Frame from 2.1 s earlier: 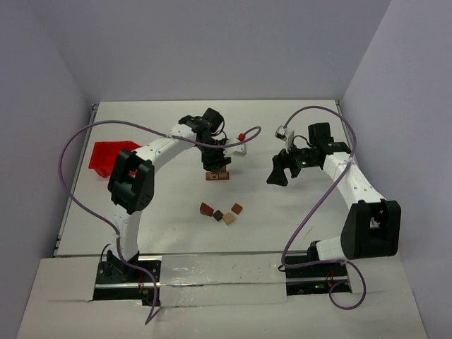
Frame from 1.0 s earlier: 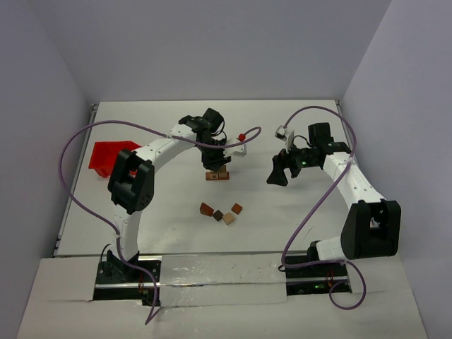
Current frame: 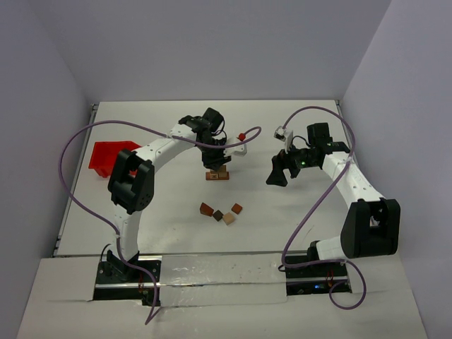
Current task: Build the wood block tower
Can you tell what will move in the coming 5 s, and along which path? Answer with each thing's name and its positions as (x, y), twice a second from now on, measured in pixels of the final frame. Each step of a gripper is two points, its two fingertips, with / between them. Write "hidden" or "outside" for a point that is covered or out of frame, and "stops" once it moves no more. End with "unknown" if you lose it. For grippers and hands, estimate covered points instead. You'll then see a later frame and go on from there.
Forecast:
light beige wooden cube: (229, 219) (229, 219) (229, 219) (229, 219) hidden hidden hidden hidden hidden (225, 167) (225, 167)
left gripper: (215, 170)/(218, 164) (215, 171)/(220, 163) (209, 171)/(220, 158) (183, 158)/(179, 141) (173, 157)/(164, 137) (172, 160)/(165, 140) (173, 160)/(166, 140) (173, 159)/(166, 141) (173, 157)/(166, 139) (173, 153)/(165, 136) (173, 152)/(165, 135)
right gripper: (266, 183)/(285, 186) (266, 183)/(285, 186) (262, 187)/(278, 188) (246, 210)/(248, 202) (229, 225)/(227, 211) (221, 229)/(221, 215) (222, 226)/(225, 215) (224, 213)/(228, 204) (224, 180)/(226, 173) (223, 170)/(227, 165) (223, 169)/(227, 164)

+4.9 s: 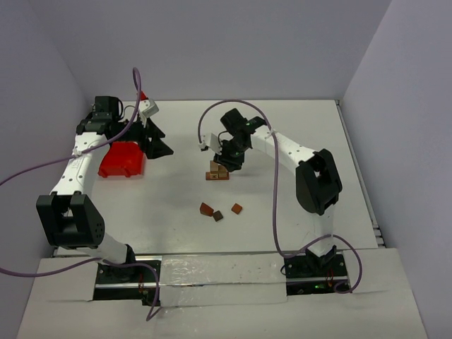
right gripper: (223, 169)/(227, 165) (222, 165)/(226, 160) (221, 168)/(225, 162) (220, 169)/(225, 163) (220, 169)/(225, 163) (220, 170)/(225, 163) (220, 173)/(227, 160) (246, 165)/(267, 174) (242, 188)/(265, 203) (228, 198)/(250, 211) (223, 201)/(243, 212)

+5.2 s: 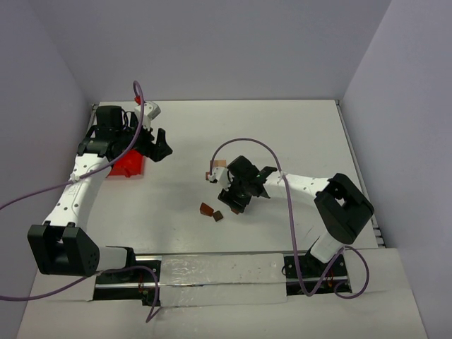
reddish-brown wooden cube: (237, 208) hidden hidden hidden (236, 199) (229, 166) (225, 160) (223, 162) hidden hidden hidden
right gripper: (222, 201)/(242, 213) (224, 203)/(241, 214) (228, 205)/(241, 213) (231, 206)/(242, 212) (231, 195)/(241, 203) (224, 163)/(234, 171) (220, 157)/(229, 164) (219, 158)/(227, 165) stops

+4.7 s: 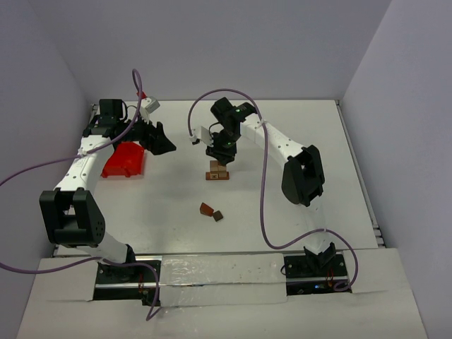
dark brown wooden cube: (218, 215) (218, 215) (218, 215) (218, 215) (218, 215) (218, 215) hidden hidden hidden hidden (221, 201)
left gripper: (176, 149)/(161, 123) (176, 149)/(161, 123) (175, 148)/(160, 123) (174, 148)/(158, 123) (174, 152)/(159, 127) (179, 169)/(170, 145) (196, 203)/(204, 179) (211, 229)/(231, 205) (215, 224)/(231, 205) (216, 219)/(223, 211) (218, 209)/(224, 202)
right gripper: (218, 159)/(225, 165) (218, 159)/(225, 165) (218, 160)/(225, 165) (213, 161)/(224, 169) (219, 163)/(236, 172) (257, 162)/(280, 170) (270, 168)/(292, 175) (280, 173)/(302, 178) (280, 175)/(303, 180) stops

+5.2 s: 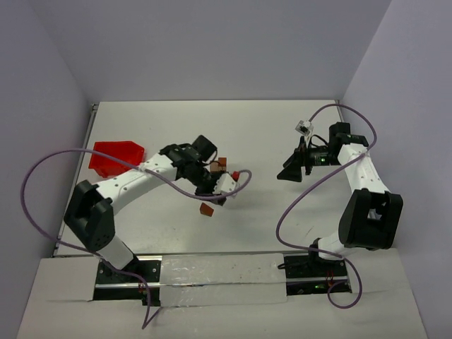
dark brown wooden cube: (221, 201) (194, 159) (200, 160) (205, 161) (208, 161) (210, 161) (211, 161) stops
left gripper: (220, 205)/(225, 197) (193, 164)/(194, 155) (198, 165)/(200, 156) (203, 166)/(207, 157) (207, 166)/(210, 157) (209, 165)/(212, 157) (210, 165)/(213, 158) (211, 166)/(214, 158) (211, 166)/(215, 159) (212, 167)/(216, 159) (213, 172)/(220, 162)

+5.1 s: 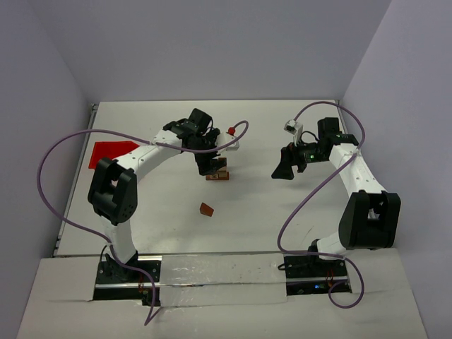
reddish-brown triangular block: (206, 210) (206, 210) (206, 210) (206, 210) hidden (207, 211) (219, 215) (209, 196) (194, 177) (186, 171) (185, 174)
left gripper: (213, 174)/(222, 162) (205, 169)/(214, 155) (195, 196)/(198, 186) (209, 218)/(213, 202) (213, 216)/(214, 203) (206, 214)/(210, 206) (214, 216)/(217, 209) (203, 196)/(205, 191) (187, 179)/(188, 174) (179, 173)/(180, 169) (179, 176)/(180, 172)
right gripper: (271, 177)/(292, 179) (271, 177)/(292, 179) (270, 178)/(291, 181) (270, 178)/(291, 181) (270, 178)/(291, 181) (270, 178)/(291, 181) (282, 166)/(301, 180) (285, 170)/(297, 152) (255, 167)/(259, 146) (208, 173)/(217, 174) (187, 185)/(196, 186)

